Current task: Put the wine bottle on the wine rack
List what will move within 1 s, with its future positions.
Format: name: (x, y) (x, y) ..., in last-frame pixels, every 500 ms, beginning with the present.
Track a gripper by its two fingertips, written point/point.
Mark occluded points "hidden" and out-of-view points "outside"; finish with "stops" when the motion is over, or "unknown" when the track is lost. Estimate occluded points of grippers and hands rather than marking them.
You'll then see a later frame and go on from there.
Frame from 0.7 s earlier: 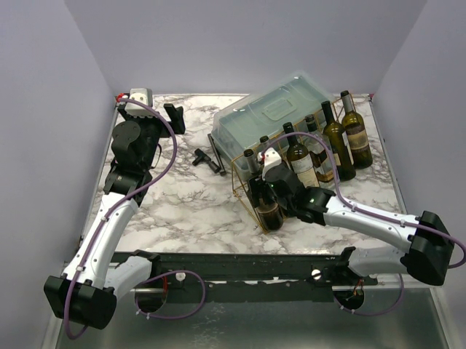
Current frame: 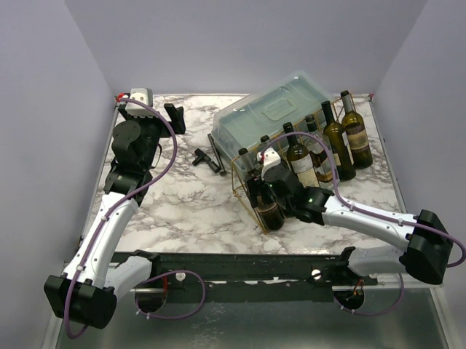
robot's left gripper: (153, 107)/(182, 107) (155, 107)/(183, 107) (155, 95)/(185, 98)
robot's right gripper: (247, 192)/(268, 182) (247, 184)/(270, 172) (287, 140)/(315, 131)

